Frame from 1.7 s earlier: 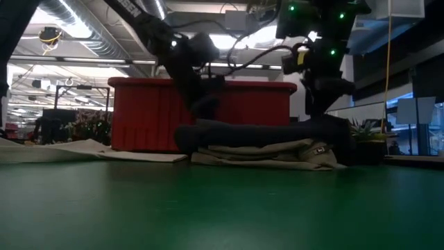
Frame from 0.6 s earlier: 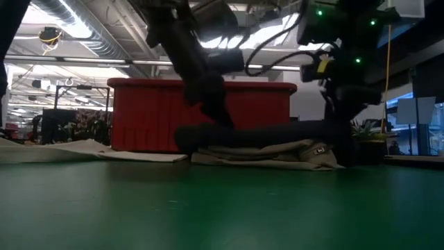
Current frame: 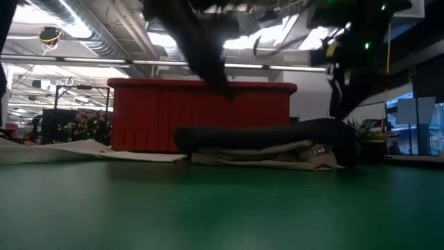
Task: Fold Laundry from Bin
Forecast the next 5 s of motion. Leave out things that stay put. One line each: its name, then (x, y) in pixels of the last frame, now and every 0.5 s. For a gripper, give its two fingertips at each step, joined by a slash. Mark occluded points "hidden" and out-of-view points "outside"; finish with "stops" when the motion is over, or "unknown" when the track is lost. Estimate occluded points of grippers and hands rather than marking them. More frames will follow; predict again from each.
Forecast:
left gripper: (233, 99)/(230, 96) (214, 95)/(219, 93) (194, 92)/(207, 90) (175, 89)/(196, 87) (180, 101)/(198, 99) (192, 118)/(206, 115) (195, 119)/(205, 117) (198, 119)/(204, 118) (201, 103)/(204, 102) (208, 87)/(211, 85) (222, 43)/(224, 42)
right gripper: (339, 121)/(331, 116) (334, 111)/(327, 107) (329, 101)/(323, 98) (324, 92)/(318, 90) stops

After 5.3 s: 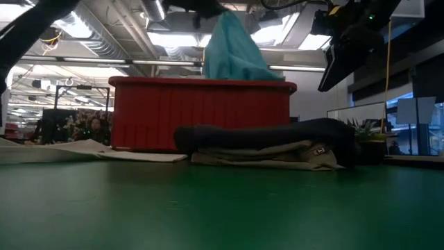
teal drawstring shorts: (236, 58) (239, 43) (213, 36) (162, 46) (125, 62) (192, 69) (171, 68) (173, 69) (176, 69) (180, 71) (185, 72)
right gripper: (324, 92)/(318, 90) (317, 80)/(312, 78) (305, 42)/(301, 40) outside outside outside outside outside outside outside outside

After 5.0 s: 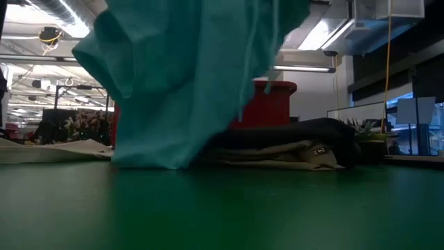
teal drawstring shorts: (185, 72) (237, 81) (241, 97) (259, 106) (260, 106) (260, 106) (260, 106) (261, 105) (264, 117) (267, 128) (268, 135)
left gripper: outside outside outside (185, 12)/(187, 10) (142, 76)/(146, 77) (135, 137)/(141, 134) (133, 134)/(138, 132) (131, 131)/(135, 129) (125, 124)/(129, 123) (118, 118)/(124, 116) (114, 115)/(121, 112)

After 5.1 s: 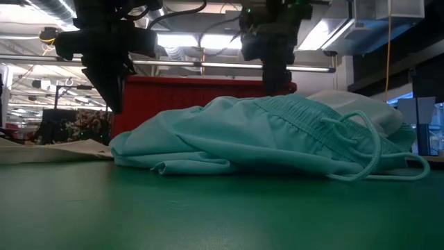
teal drawstring shorts: (268, 135) (269, 133) (269, 134) (277, 122) (284, 109) (291, 97) (292, 96) (293, 96) stops
left gripper: (114, 115)/(121, 112) (114, 115)/(121, 112) (114, 115)/(121, 112) (130, 111)/(135, 109) (145, 108)/(150, 105) (161, 104)/(164, 101) (179, 111)/(182, 106) (196, 117)/(201, 111) (195, 108)/(199, 103) (194, 99)/(197, 95) (196, 81)/(199, 78)
right gripper: (273, 104)/(268, 101) (259, 108)/(255, 106) (258, 109)/(255, 107) outside outside outside outside outside outside outside outside

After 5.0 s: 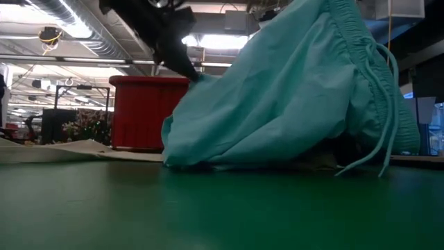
teal drawstring shorts: (293, 92) (281, 78) (275, 69) (258, 88) (242, 106) (225, 125) (300, 122) (296, 146) stops
left gripper: (196, 81)/(199, 78) (173, 15)/(176, 11) outside outside outside outside (144, 30)/(146, 26) (166, 59)/(169, 55) (207, 83)/(211, 78) (229, 106)/(234, 101) (235, 120)/(239, 116)

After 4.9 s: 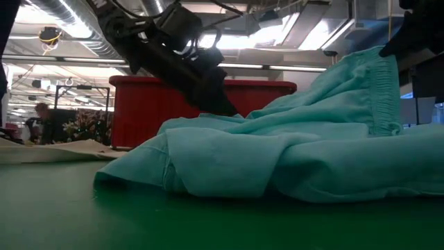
teal drawstring shorts: (298, 148) (298, 148) (296, 144) (293, 143) (291, 149) (286, 157) stops
left gripper: (235, 119)/(239, 115) (237, 124)/(240, 122) (236, 96)/(239, 92) (207, 90)/(210, 86) (195, 102)/(197, 99) (188, 108)/(193, 105) (193, 109)/(187, 106) (195, 88)/(185, 87) (201, 67)/(191, 69) (149, 66)/(166, 58) (108, 66)/(146, 50)
right gripper: (382, 57)/(379, 53) (382, 57)/(379, 53) (379, 56)/(377, 53) (377, 66)/(375, 62) (376, 89)/(374, 85) (375, 101)/(374, 97) (376, 107)/(372, 104) (372, 86)/(366, 81) (368, 64)/(361, 57) (397, 61)/(378, 50) (420, 58)/(392, 44)

